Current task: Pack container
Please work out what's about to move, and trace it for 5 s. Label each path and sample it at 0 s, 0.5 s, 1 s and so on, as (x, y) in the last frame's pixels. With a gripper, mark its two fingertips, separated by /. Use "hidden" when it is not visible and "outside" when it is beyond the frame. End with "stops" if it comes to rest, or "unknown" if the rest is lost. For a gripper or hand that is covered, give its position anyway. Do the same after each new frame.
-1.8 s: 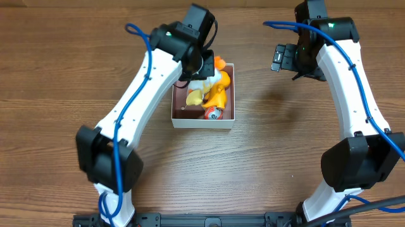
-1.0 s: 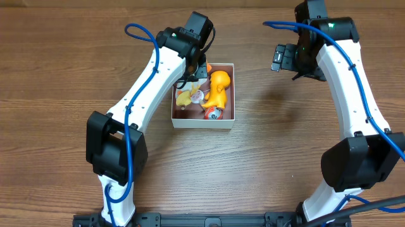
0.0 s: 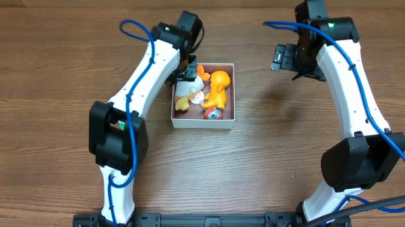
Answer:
robot's left gripper: (171, 77)/(186, 77) (126, 82)/(151, 80) (125, 109)/(150, 106) (115, 124)/(137, 115) (115, 123)/(143, 112) (116, 125)/(143, 114) (122, 126)/(146, 117) (125, 127)/(145, 120) (122, 116)/(141, 110) (121, 117)/(147, 108) (124, 120)/(149, 111)

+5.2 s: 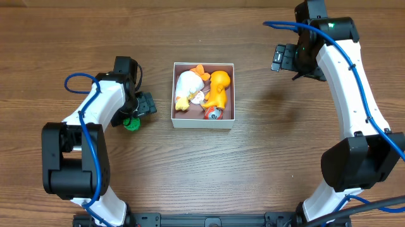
green round cap: (132, 122) (132, 122) (133, 122) (136, 122) (137, 122) (136, 121) (136, 121) (137, 121) (137, 122) (138, 124) (139, 125)
robot's left gripper: (124, 120)/(150, 111) (125, 124)/(150, 114) (125, 124)/(150, 115) (129, 123)/(147, 117) (129, 124)/(144, 119) (125, 111)/(143, 104) (125, 119)/(152, 109) (127, 123)/(153, 114) (129, 122)/(149, 114) (133, 120)/(145, 116) (133, 124)/(145, 119)

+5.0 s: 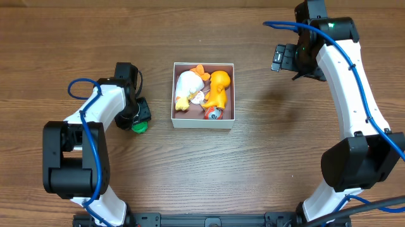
green round cap: (139, 125) (143, 99) (147, 73) (193, 82) (194, 95) (196, 108) stops
robot's left gripper: (133, 124)/(145, 119) (130, 103)/(143, 99) (145, 68)/(159, 64) (191, 74)/(205, 76) (189, 92)/(207, 95) (185, 81)/(209, 84) (107, 68)/(140, 55) (101, 72)/(133, 58) stops
robot's right gripper: (276, 71)/(309, 75) (276, 71)/(309, 75) (276, 71)/(309, 76) (276, 71)/(309, 75) (276, 71)/(309, 75) (276, 70)/(309, 75) (276, 70)/(309, 75) (276, 70)/(309, 75) (270, 64)/(305, 68) (343, 113)/(388, 103) (401, 194)/outside

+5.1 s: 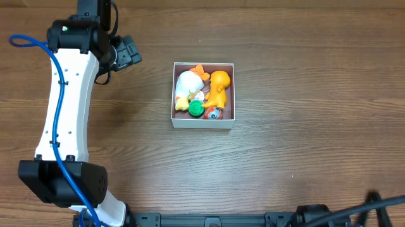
robot's left gripper: (101, 73)/(133, 58) (101, 73)/(133, 58) (101, 73)/(133, 58) (101, 73)/(133, 58) (101, 73)/(133, 58) (100, 72)/(133, 57) (66, 95)/(112, 82) (5, 214)/(49, 214) (58, 154)/(95, 144) (96, 126)/(133, 124) (104, 125)/(138, 124)
robot's right gripper: (379, 175)/outside (308, 121)/(341, 120) (292, 121)/(321, 122) (288, 123)/(318, 124) stops

